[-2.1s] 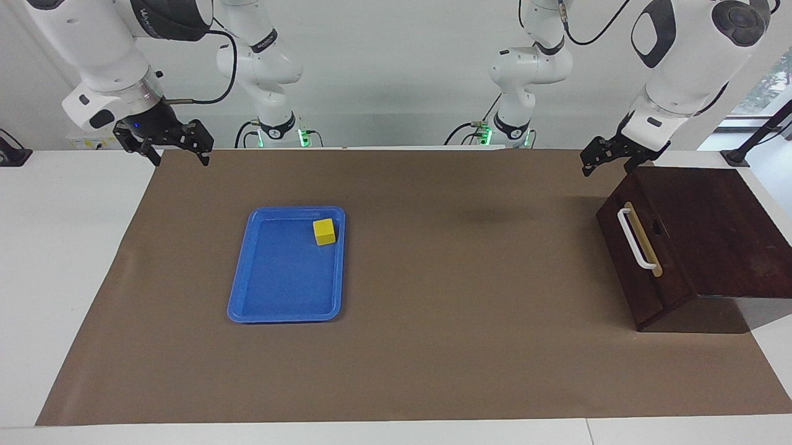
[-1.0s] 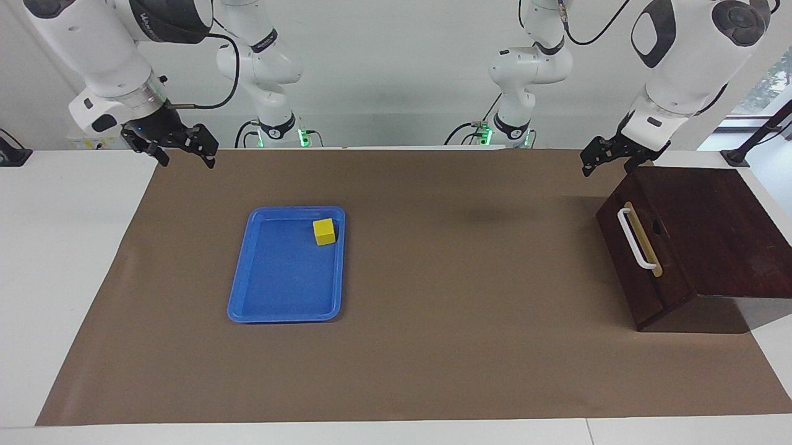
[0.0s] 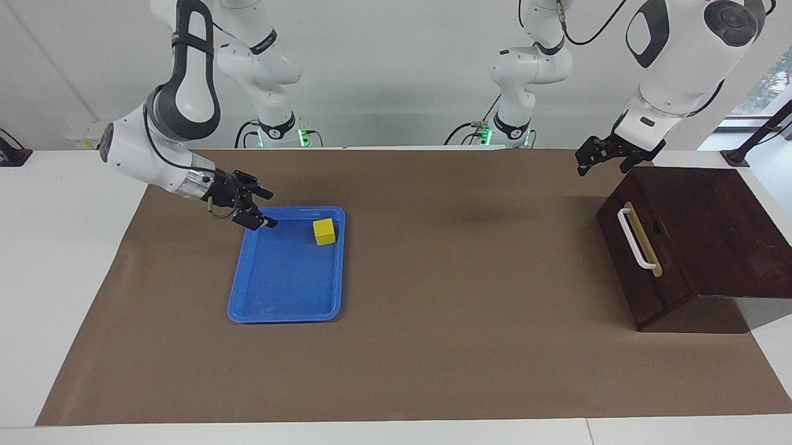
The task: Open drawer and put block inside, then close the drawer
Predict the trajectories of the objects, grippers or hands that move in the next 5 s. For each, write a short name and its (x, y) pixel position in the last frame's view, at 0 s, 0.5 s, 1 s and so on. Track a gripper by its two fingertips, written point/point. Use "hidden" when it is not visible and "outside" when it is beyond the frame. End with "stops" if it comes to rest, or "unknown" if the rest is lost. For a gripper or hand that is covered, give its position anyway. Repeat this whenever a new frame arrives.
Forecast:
yellow block: (324, 231) (324, 231) (324, 231) (324, 231) (324, 231) (324, 231) (323, 234) (323, 236) (333, 211) (350, 199) (350, 199)
wooden drawer with white handle: (676, 244) (676, 244) (676, 244) (676, 244) (676, 244) (676, 244) (676, 244) (675, 244) (667, 244) (649, 244) (635, 244)
robot's left gripper: (584, 172)/(622, 169) (586, 178)/(625, 175) (603, 195)/(647, 187) (600, 226)/(641, 215) (598, 234)/(639, 225) (596, 242)/(637, 235) (597, 248)/(637, 241) (598, 251)/(638, 244) (587, 253)/(626, 249) (566, 254)/(605, 250) (547, 253)/(584, 252)
robot's right gripper: (272, 197)/(276, 223) (298, 213)/(302, 241) (310, 218)/(316, 245) (314, 219)/(322, 245) (315, 220)/(323, 246) (317, 221)/(324, 244) (319, 228)/(323, 243) (319, 228)/(321, 247) (332, 197)/(334, 216) (346, 188)/(349, 207) (346, 188)/(348, 207)

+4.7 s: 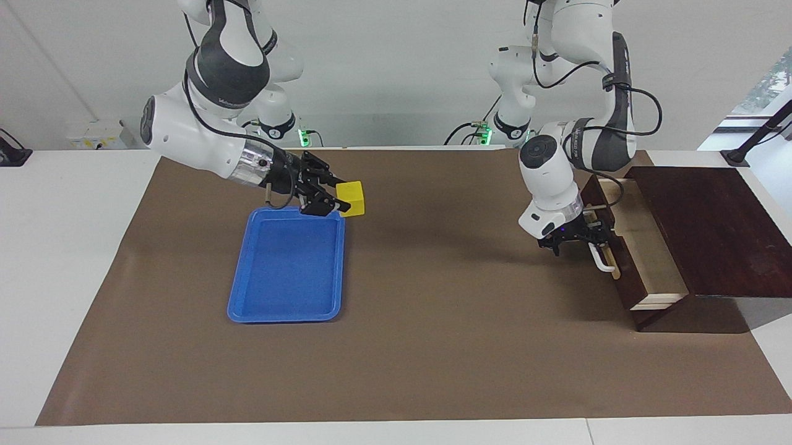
yellow block: (350, 199) (350, 199) (350, 199) (362, 200) (402, 200) (430, 193) (440, 188) stops
wooden drawer with white handle: (642, 244) (632, 244) (625, 244) stops
robot's left gripper: (560, 254)/(599, 251) (543, 253)/(580, 252) (536, 246)/(576, 247) (528, 223)/(571, 220) (510, 212)/(528, 188) (491, 209)/(498, 179) (496, 219)/(499, 188) (496, 214)/(492, 182) (475, 193)/(471, 162) (472, 196)/(465, 165) (457, 202)/(452, 172)
robot's right gripper: (346, 188)/(349, 207) (345, 188)/(348, 207) (346, 188)/(348, 207) (346, 189)/(349, 208) (401, 189)/(403, 208) (429, 183)/(431, 201) (440, 175)/(443, 193) stops

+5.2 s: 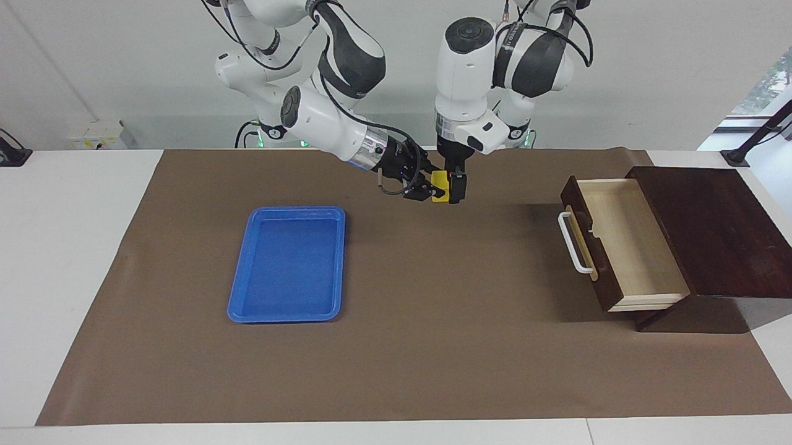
yellow block: (444, 185) (444, 185) (443, 188) (449, 189) (513, 196) (596, 207) (626, 218) (613, 231) (607, 233) (609, 238) (612, 239)
robot's left gripper: (455, 202)/(450, 172) (453, 201)/(449, 176) (452, 200)/(449, 182) (458, 201)/(454, 184) (525, 209)/(518, 191) (622, 219)/(614, 199) (638, 232)/(630, 212) (623, 246)/(617, 227) (617, 246)/(611, 227) (621, 249)/(612, 231) (627, 253)/(612, 223)
robot's right gripper: (440, 175)/(442, 193) (440, 175)/(442, 193) (440, 176)/(442, 195) (435, 169)/(437, 201) (370, 183)/(369, 218) (253, 182)/(274, 202) (180, 162)/(224, 162) (172, 150)/(218, 149) (170, 161)/(215, 161) stops

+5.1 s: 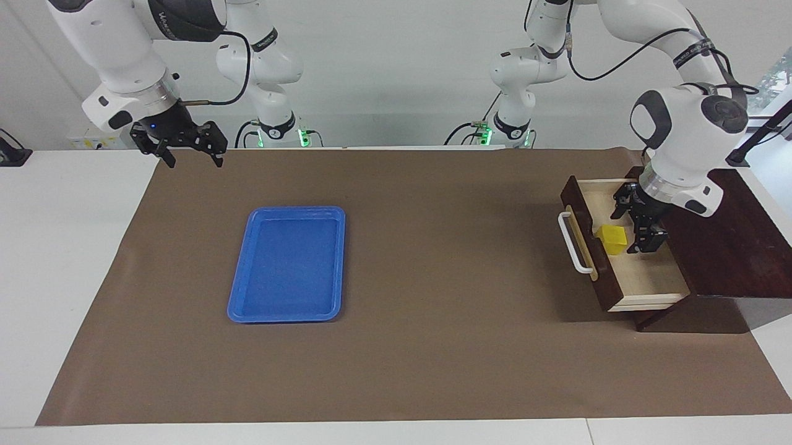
yellow block: (613, 240) (613, 240) (613, 240) (620, 237) (655, 240) hidden hidden hidden hidden hidden hidden
wooden drawer with white handle: (625, 244) (625, 244) (625, 243) (630, 240) (663, 242) (675, 243) stops
robot's left gripper: (633, 250)/(617, 219) (591, 238)/(579, 206) (572, 246)/(563, 214) (596, 248)/(586, 217) (639, 246)/(626, 216) (656, 243)/(642, 213) (669, 247)/(651, 219) (632, 238)/(624, 209) (595, 188)/(621, 171) (587, 166)/(626, 165) (615, 167)/(654, 165)

